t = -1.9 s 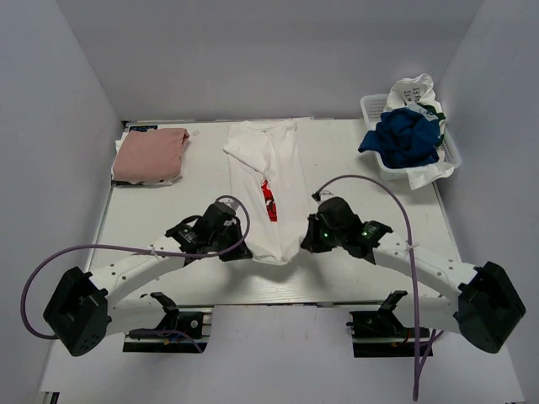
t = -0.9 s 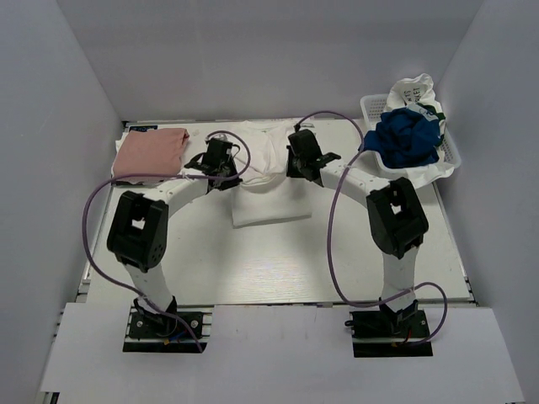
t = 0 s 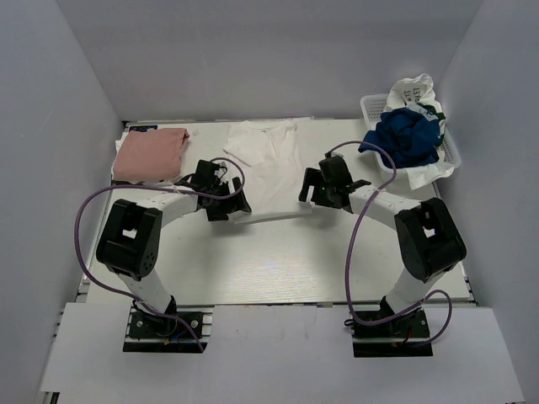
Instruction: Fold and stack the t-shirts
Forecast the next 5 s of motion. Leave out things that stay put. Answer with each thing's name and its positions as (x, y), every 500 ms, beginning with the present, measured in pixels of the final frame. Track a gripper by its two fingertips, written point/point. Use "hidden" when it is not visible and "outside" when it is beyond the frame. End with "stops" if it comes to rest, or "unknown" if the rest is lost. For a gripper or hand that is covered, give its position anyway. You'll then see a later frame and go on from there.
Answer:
white t-shirt with red print: (268, 174) (268, 174) (270, 185) (270, 197) (269, 194) (263, 179) (258, 165) (256, 163) (255, 166) (251, 184) (250, 189)
robot's left gripper: (228, 217)/(249, 210) (236, 218)/(243, 216) (238, 229)/(238, 229) (238, 217)/(238, 217) (237, 179)/(237, 179) (230, 155)/(230, 155) (217, 152)/(234, 140) (233, 144)/(251, 136) (234, 161)/(251, 152) (226, 196)/(246, 190) (219, 185)/(240, 177)
robot's right gripper: (300, 197)/(323, 201) (303, 206)/(310, 209) (310, 222)/(310, 222) (318, 220)/(318, 220) (311, 177)/(311, 177) (301, 145)/(301, 145) (283, 141)/(301, 144) (269, 150)/(287, 148) (273, 170)/(289, 175) (277, 230)/(297, 230) (262, 180)/(282, 180)

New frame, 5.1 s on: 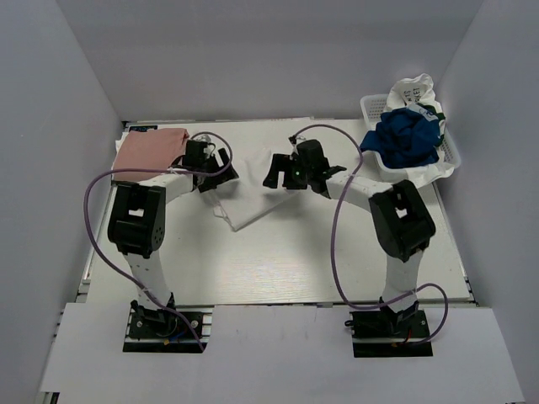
white t-shirt with red print: (250, 189) (243, 180) (243, 180) (245, 179) (248, 178) (257, 178) (218, 164) (188, 147) (170, 139) (159, 137) (151, 146)
robot's left gripper: (216, 185)/(236, 176) (210, 169)/(227, 158) (207, 171)/(226, 161) (203, 189)/(223, 179) (219, 179)/(230, 175) (227, 174)/(227, 174) (200, 138)/(200, 138) (170, 114)/(170, 114) (152, 108)/(152, 108) (127, 110)/(127, 110) (115, 125)/(132, 128)
robot's right gripper: (264, 183)/(284, 184) (267, 194)/(286, 195) (264, 207)/(284, 205) (275, 204)/(296, 202) (282, 203)/(305, 202) (298, 201)/(322, 201) (309, 211)/(334, 211) (314, 214)/(339, 214) stops

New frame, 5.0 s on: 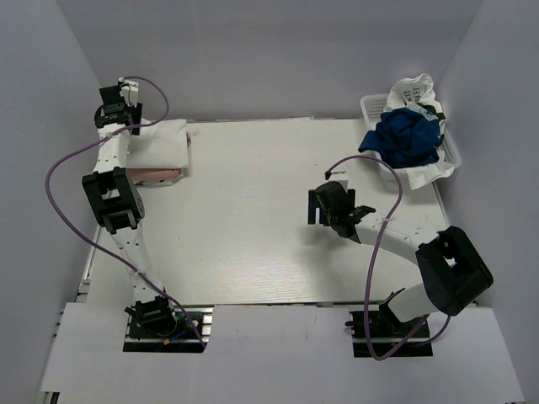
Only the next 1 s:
robot's left gripper: (115, 125)/(132, 128) (123, 117)/(149, 116) (199, 191)/(223, 187)

